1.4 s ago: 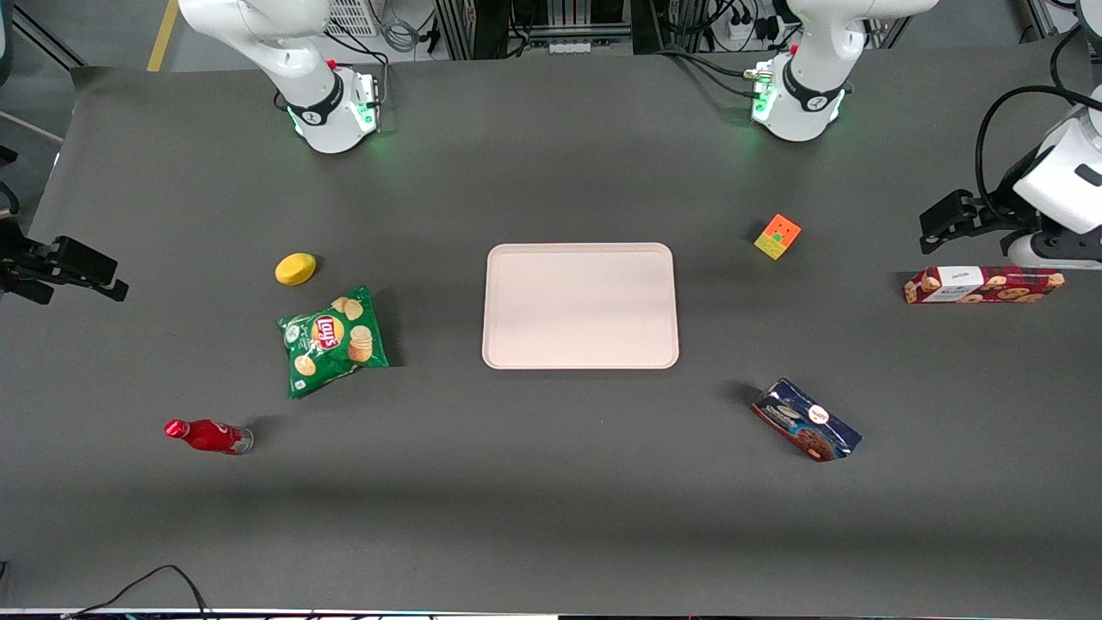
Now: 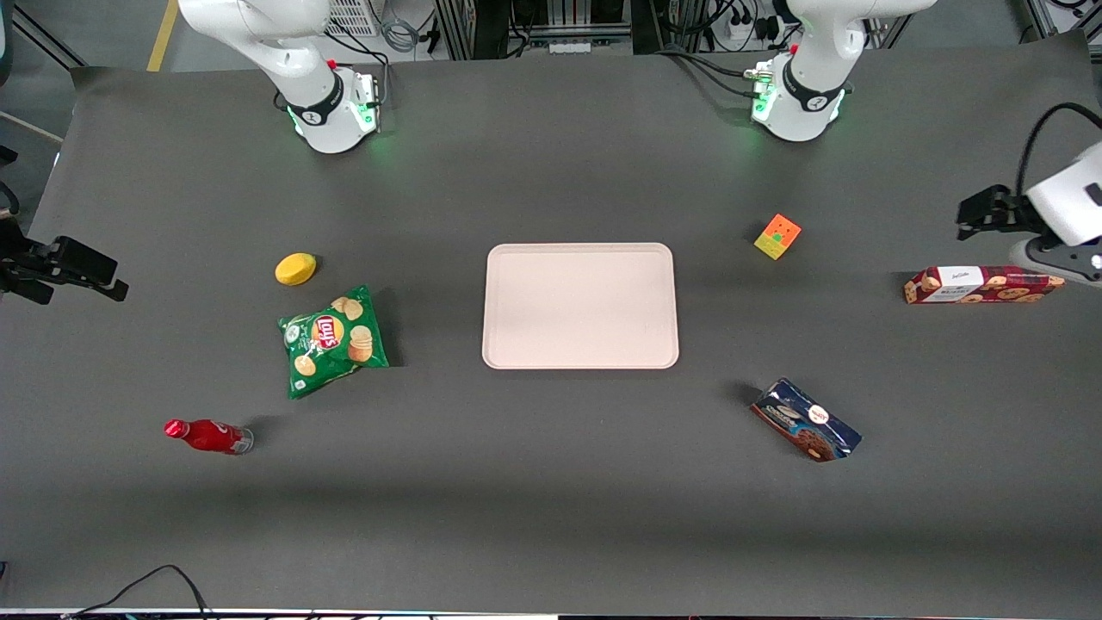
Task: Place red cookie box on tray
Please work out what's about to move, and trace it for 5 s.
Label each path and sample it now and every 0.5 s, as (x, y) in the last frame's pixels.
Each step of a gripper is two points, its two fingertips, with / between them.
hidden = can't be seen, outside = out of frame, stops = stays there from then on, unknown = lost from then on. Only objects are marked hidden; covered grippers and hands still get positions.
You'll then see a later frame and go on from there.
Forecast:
red cookie box: (983, 284) (983, 284) (983, 284) (983, 284) (983, 284) (983, 284) (984, 286) (985, 293) (970, 306) (921, 311) (820, 305)
gripper: (965, 234)/(1039, 253) (1000, 238)/(1058, 275) (982, 228)/(1013, 272) (994, 234)/(1017, 276) (976, 250)/(994, 291) (974, 258)/(990, 296) (980, 273)/(991, 300) (983, 283)/(988, 295) (976, 296)/(982, 305) (935, 292)/(945, 300) (814, 274)/(827, 278)

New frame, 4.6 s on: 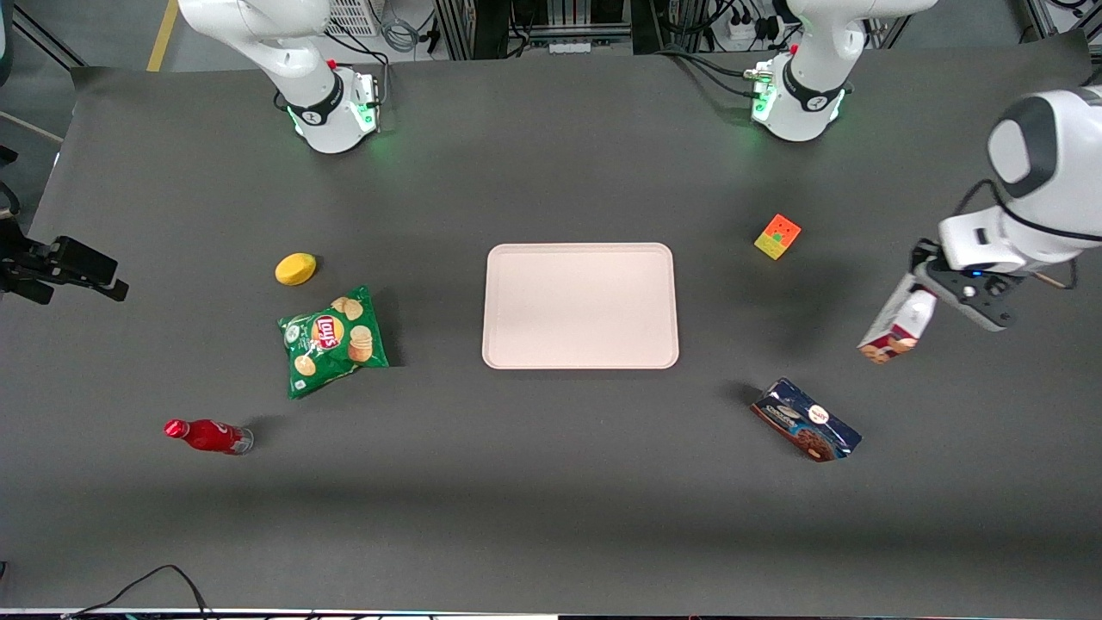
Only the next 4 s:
red cookie box: (906, 312) (791, 303) (710, 300) (643, 298) (651, 298) stops
gripper: (908, 288)/(919, 295) (779, 268)/(793, 271) (669, 268)/(681, 269) (631, 288)/(642, 288) (641, 292)/(652, 292) (646, 298)/(656, 298) (633, 299)/(669, 298) (697, 316)/(751, 316) (867, 296)/(933, 295)

